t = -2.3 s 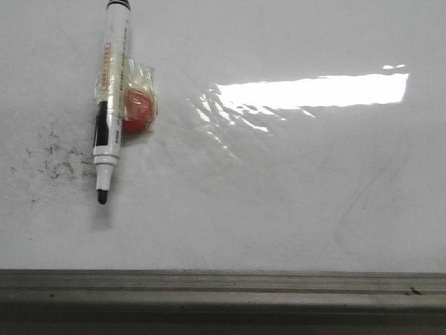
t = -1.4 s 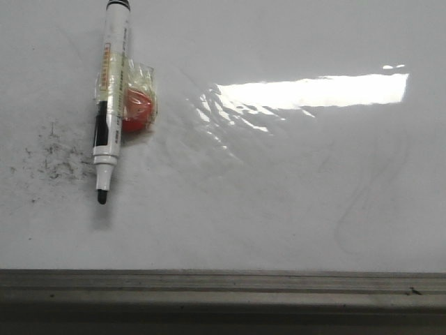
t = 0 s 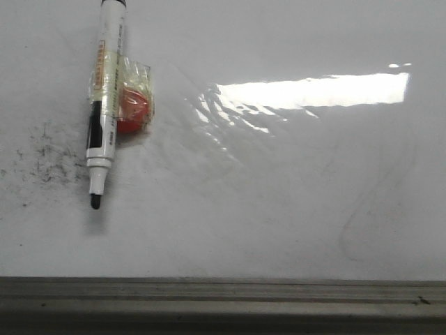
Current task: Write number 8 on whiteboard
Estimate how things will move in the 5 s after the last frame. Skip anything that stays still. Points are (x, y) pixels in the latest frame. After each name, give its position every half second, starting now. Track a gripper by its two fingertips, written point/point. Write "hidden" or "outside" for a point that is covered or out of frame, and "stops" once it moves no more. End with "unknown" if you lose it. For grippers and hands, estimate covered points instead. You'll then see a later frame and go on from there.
black-tipped marker with taped red magnet: (109, 102) (111, 102) (113, 102) (117, 101) (122, 107) (138, 144) (176, 166) (181, 119) (183, 89) (179, 107) (175, 137)
left gripper: outside outside (6, 126)/(0, 124) (81, 133)/(73, 124) (141, 150)/(130, 134) (137, 224)/(122, 189) (137, 307)/(120, 227) (156, 241)/(139, 174) (167, 204)/(149, 144) (163, 224)/(144, 157) (159, 257)/(141, 186)
right gripper: outside outside outside outside outside outside outside outside (220, 59)/(237, 37) (56, 76)/(160, 47) (83, 63)/(161, 49)

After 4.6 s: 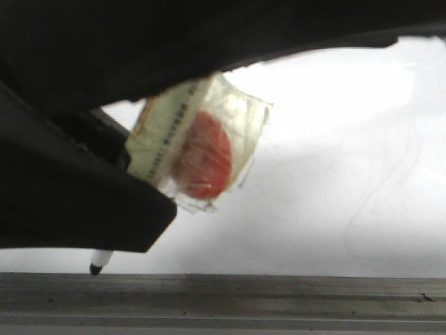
black-tipped marker with taped red magnet: (178, 112) (174, 143) (168, 153) (161, 163) (154, 162) (147, 152) (139, 143) (165, 42) (281, 10) (320, 8) (326, 4)
left gripper: (162, 229)/(143, 161) (158, 264)/(141, 192) (153, 277)/(134, 205) (148, 291)/(128, 218) (142, 287)/(122, 214) (136, 271)/(117, 199) (129, 256)/(112, 183) (150, 211)/(142, 131) outside outside outside
right gripper: (31, 77)/(150, 49) (95, 59)/(164, 49) (69, 101)/(154, 69) (42, 144)/(143, 90) (52, 150)/(143, 92) (88, 133)/(149, 84) (123, 115)/(156, 75) outside outside outside outside

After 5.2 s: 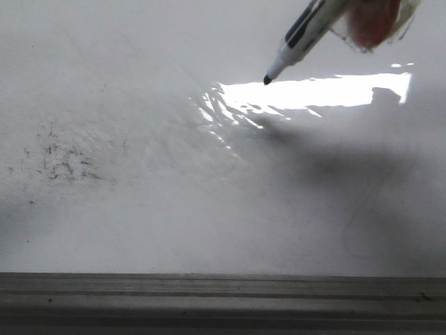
black-tipped marker with taped red magnet: (339, 3) (334, 7) (332, 3) (316, 28) (299, 54) (292, 64) (320, 59) (359, 61) (363, 103) (356, 111) (348, 116)
right gripper: outside (351, 3)/(348, 0) (351, 0)/(345, 0) (329, 27)/(328, 17) (308, 54)/(310, 35) (300, 65)/(304, 42) (334, 55)/(334, 33) (378, 54)/(374, 31) (378, 107)/(375, 71) (369, 115)/(366, 80) (362, 122)/(359, 87)

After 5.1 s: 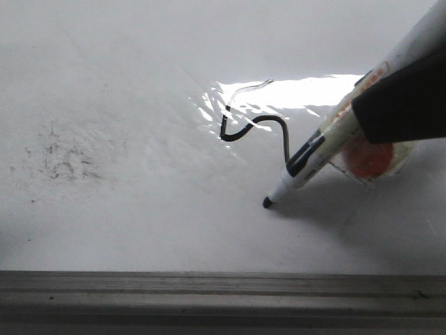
black-tipped marker with taped red magnet: (346, 117) (332, 111) (327, 76) (321, 41) (317, 13) (317, 10) (337, 12) (367, 27) (343, 32) (293, 23) (269, 38)
left gripper: outside outside outside outside outside outside outside outside (191, 118)/(171, 69) (239, 138)/(211, 78) (247, 143)/(220, 90)
right gripper: (361, 123)/(358, 89) (341, 109)/(340, 78) (339, 71)/(336, 50) (336, 34)/(332, 22) (335, 3)/(329, 0) (337, 1)/(330, 0) (338, 0)/(331, 0) outside (443, 10)/(425, 0) outside (296, 17)/(289, 0)

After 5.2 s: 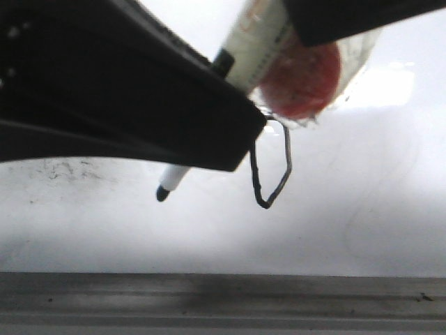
black-tipped marker with taped red magnet: (259, 43) (249, 88) (220, 150) (157, 92) (121, 80) (114, 70) (108, 62) (107, 65) stops
left gripper: (250, 144)/(223, 94) (238, 196)/(211, 141) (200, 266)/(178, 216) (169, 154)/(155, 136) (137, 133)/(125, 119) (136, 124)/(124, 110) (135, 116)/(123, 103) outside outside outside outside
right gripper: (296, 17)/(289, 0) (292, 42)/(290, 7) (315, 24)/(331, 7) outside outside outside outside outside outside outside outside

